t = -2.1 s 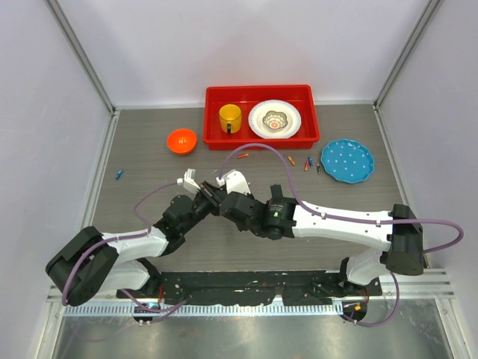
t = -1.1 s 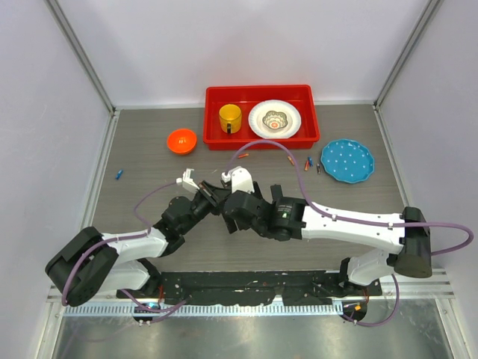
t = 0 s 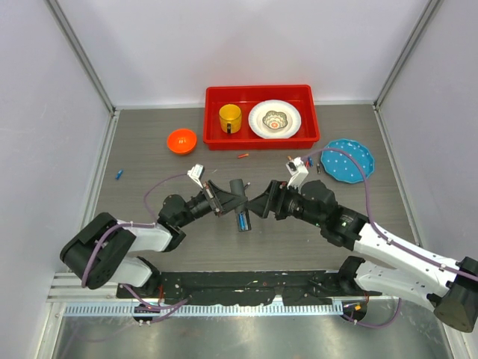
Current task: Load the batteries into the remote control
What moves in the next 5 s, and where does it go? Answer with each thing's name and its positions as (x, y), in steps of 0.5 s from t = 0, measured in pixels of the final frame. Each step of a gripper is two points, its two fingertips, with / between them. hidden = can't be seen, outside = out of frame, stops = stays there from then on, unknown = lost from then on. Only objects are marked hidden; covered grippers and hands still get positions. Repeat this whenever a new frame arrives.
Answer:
black remote control: (240, 205) (239, 203) (238, 201) (238, 201) (238, 201) (231, 202) (216, 202) (208, 205) (208, 210) stops
blue battery: (242, 221) (241, 221) (241, 220) (241, 219) (240, 218) (234, 218) (221, 218) (214, 221) (213, 226) stops
robot's left gripper: (246, 198)/(246, 198) (245, 195)/(245, 195) (245, 194)/(245, 193) (244, 194)/(244, 193) (244, 194)/(244, 193) (241, 196)/(241, 195) (217, 192)/(217, 192) (214, 197)/(215, 196) (213, 201)/(214, 201) stops
robot's right gripper: (246, 205)/(260, 204) (239, 215)/(247, 213) (239, 215)/(244, 214) (240, 214)/(243, 214) (239, 212)/(249, 211) (262, 196)/(276, 197) (271, 206)/(286, 204) (246, 202)/(266, 196) (241, 204)/(259, 195) (238, 205)/(255, 196) (240, 204)/(250, 199)

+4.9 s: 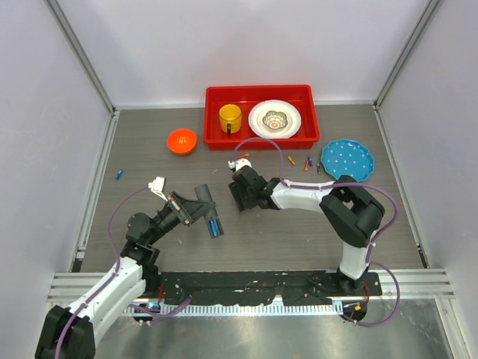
black remote control: (209, 211) (209, 212) (209, 212) (213, 205) (222, 198) (227, 199) stops
blue battery: (213, 227) (213, 228) (213, 228) (218, 220) (228, 213) (233, 214) stops
purple and blue battery: hidden hidden hidden (257, 198) (249, 202) (241, 213) (240, 214) stops
robot's left gripper: (214, 202)/(214, 202) (214, 203)/(214, 202) (214, 203)/(214, 202) (216, 199)/(216, 198) (225, 188)/(225, 187) (231, 190)/(231, 189) (231, 189)/(232, 189) stops
robot's right gripper: (240, 204)/(252, 197) (241, 204)/(244, 202) (250, 205)/(250, 205) (260, 203)/(261, 202) (256, 208)/(257, 207) (246, 219)/(247, 219) (245, 220)/(246, 220) (242, 220)/(243, 220) (240, 216)/(241, 216) stops

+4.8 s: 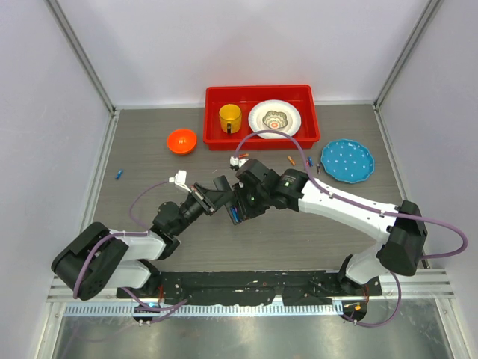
black remote control: (228, 200) (229, 201) (231, 201) (234, 200) (242, 198) stops
blue battery: (234, 215) (235, 215) (236, 216) (239, 215) (244, 212) stops
purple and blue battery: (237, 214) (238, 215) (241, 216) (243, 214) (248, 211) stops
robot's left gripper: (233, 193)/(234, 192) (234, 193)/(234, 192) (235, 194)/(235, 193) (238, 193)/(238, 192) (246, 190)/(246, 189) stops
robot's right gripper: (239, 216)/(244, 214) (238, 215)/(246, 212) (235, 212)/(245, 208) (240, 199)/(252, 195) (252, 200)/(267, 198) (246, 210)/(256, 208) (246, 214)/(254, 213) (246, 214)/(252, 213) (246, 213)/(251, 212) stops

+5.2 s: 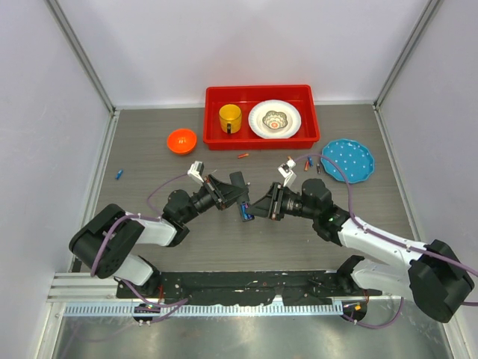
robot's right gripper: (245, 211)/(248, 211) (244, 210)/(247, 211) (244, 210)/(247, 211) (244, 210)/(248, 211) (245, 212)/(251, 212) (247, 220)/(253, 218) (248, 221)/(253, 220) (248, 219)/(251, 218) (247, 217)/(249, 217) (245, 215)/(250, 215) (250, 210)/(253, 211)

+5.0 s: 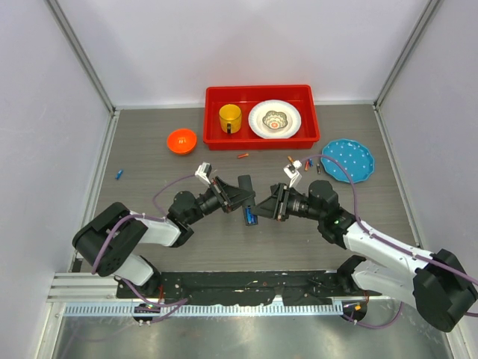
black remote control: (248, 200) (247, 200) (247, 201) (248, 201) (248, 201) (248, 200) (247, 200) (234, 194) (226, 205) (220, 210) (221, 211)
blue battery: (249, 215) (249, 215) (249, 216) (249, 216) (249, 216) (249, 216) (249, 216) (237, 209) (229, 221) (222, 227) (223, 228)
purple and blue battery: (252, 215) (252, 215) (252, 216) (252, 216) (252, 216) (252, 216) (252, 216) (240, 208) (232, 220) (226, 227) (226, 227)
robot's left gripper: (254, 193)/(254, 192) (254, 194)/(254, 192) (254, 194)/(254, 192) (254, 194)/(254, 193) (254, 194)/(254, 193) (254, 194)/(254, 193) (254, 193)/(254, 192) (240, 187)/(240, 186) (229, 198)/(228, 197) (225, 201)/(225, 201) (227, 202)/(227, 202)
robot's right gripper: (250, 210)/(253, 211) (251, 211)/(253, 211) (250, 212)/(255, 213) (248, 213)/(252, 214) (247, 213)/(249, 213) (246, 213)/(249, 215) (246, 212)/(252, 213) (275, 188)/(291, 190) (272, 198)/(292, 196) (270, 194)/(288, 191) (271, 193)/(286, 191)

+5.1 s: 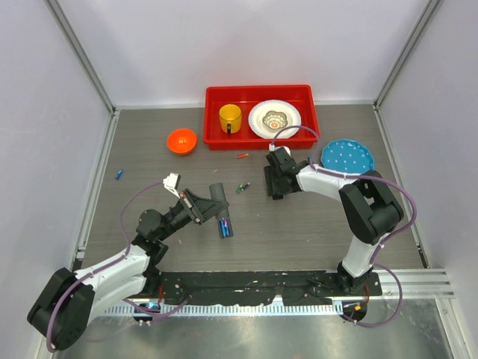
black remote control: (221, 211) (222, 211) (223, 211) (226, 207) (232, 197) (235, 194) (232, 201) (229, 205) stops
blue battery: (223, 228) (224, 229) (225, 228) (228, 224) (235, 213) (239, 208) (236, 216) (233, 220) stops
purple and blue battery: (226, 227) (227, 228) (228, 227) (231, 223) (238, 212) (242, 208) (239, 215) (236, 220) stops
black battery cover: (276, 192) (276, 192) (277, 195) (280, 202) (286, 211) (290, 216) (290, 214) (291, 214) (290, 214) (290, 215) hidden
robot's left gripper: (227, 202)/(227, 202) (228, 203)/(228, 202) (228, 203)/(228, 203) (232, 199)/(232, 198) (233, 186)/(234, 185) (241, 186)/(242, 185) (237, 193)/(237, 192) (233, 198)/(233, 197) stops
robot's right gripper: (271, 193)/(286, 191) (271, 194)/(285, 191) (271, 194)/(281, 192) (275, 202)/(286, 201) (264, 204)/(275, 200) (263, 205)/(263, 205) (291, 205)/(305, 203) (276, 207)/(293, 205) (292, 216)/(296, 216) (287, 214)/(289, 214) (266, 201)/(274, 203)

